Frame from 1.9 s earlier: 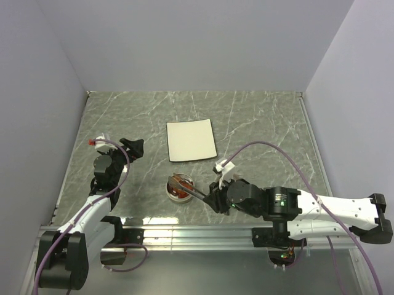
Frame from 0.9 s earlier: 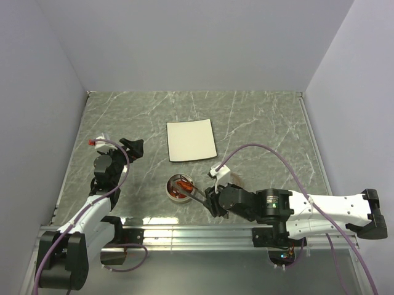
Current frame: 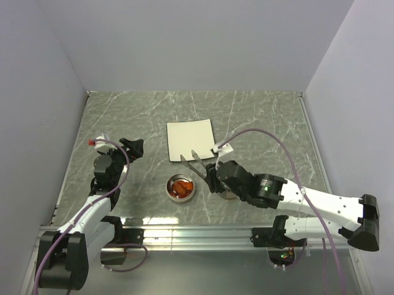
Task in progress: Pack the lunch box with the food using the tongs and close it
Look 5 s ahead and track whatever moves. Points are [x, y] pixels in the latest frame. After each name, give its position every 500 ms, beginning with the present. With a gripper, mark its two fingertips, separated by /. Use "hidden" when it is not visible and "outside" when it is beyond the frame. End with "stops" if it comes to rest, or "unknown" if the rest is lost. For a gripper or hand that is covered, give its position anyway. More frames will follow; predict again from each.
metal tongs: [206, 175] [217, 154] [225, 153] [234, 152] [236, 147] [234, 139] [230, 130] stops
robot's right gripper: [206, 178]/[214, 175] [219, 156]/[227, 154] [232, 152]/[241, 152] [235, 157]/[244, 157] [235, 151]/[242, 151] [231, 142]/[239, 143] [229, 136]/[240, 136] [229, 137]/[241, 137] [228, 148]/[241, 148] [217, 172]/[230, 168] [221, 180]/[233, 177]

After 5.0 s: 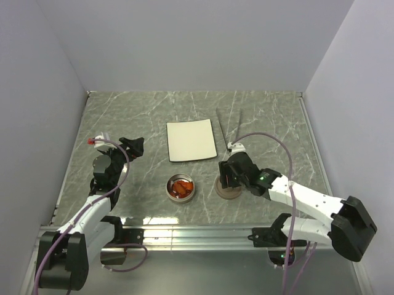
orange-red food piece: [180, 188] [180, 188] [180, 188] [180, 188] [180, 188] hidden hidden hidden hidden hidden [193, 189]
round metal lunch box: [180, 188] [180, 188] [180, 188] [180, 188] [180, 188] [180, 189] [180, 189] [185, 189] [188, 188] [195, 189] [194, 189]
round brown lid: [229, 186] [229, 186] [230, 189] [225, 182] [200, 176] [183, 183] [179, 188] [185, 187] [188, 186] [196, 187] [193, 181]
robot's right gripper: [221, 180]/[233, 177] [223, 185]/[232, 183] [227, 186]/[227, 186] [225, 179]/[225, 179] [199, 169]/[199, 169] [179, 182]/[179, 182] [176, 184]/[176, 184] [185, 179]/[185, 179] [183, 178]/[183, 178] [194, 181]/[194, 181] [189, 176]/[189, 176]

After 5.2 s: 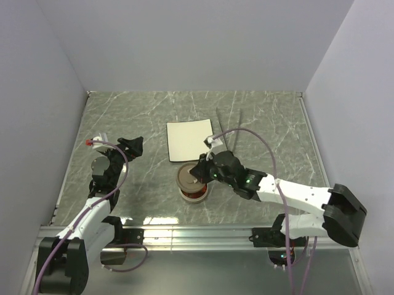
round metal lunch box: [194, 189] [194, 189] [194, 189] [194, 189] [194, 189] [193, 189] [192, 189] [190, 188] [188, 187] [186, 186] [185, 186]
round brown lid: [191, 178] [205, 177] [217, 181] [217, 184] [208, 185] [198, 186] [194, 186] [192, 185] [190, 185] [187, 184] [186, 183]
robot's right gripper: [191, 171]/[191, 171] [209, 170]/[209, 170] [216, 174]/[216, 174] [216, 178]/[216, 178] [206, 178]/[206, 178] [197, 180]/[197, 180] [191, 179]/[191, 179] [190, 179]/[190, 179] [189, 178]/[189, 178] [186, 177]/[186, 177] [185, 176]/[185, 176]

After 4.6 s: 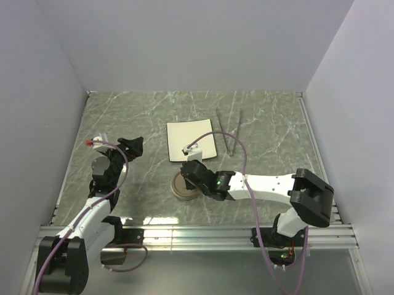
robot's right gripper: [185, 177]/[185, 177] [185, 176]/[185, 176] [182, 175]/[182, 175] [183, 177]/[183, 177] [182, 176]/[182, 176] [183, 176]/[183, 176] [187, 174]/[187, 174] [183, 175]/[192, 173] [187, 176]/[195, 174] [197, 170]/[207, 168] [245, 145]/[254, 147]

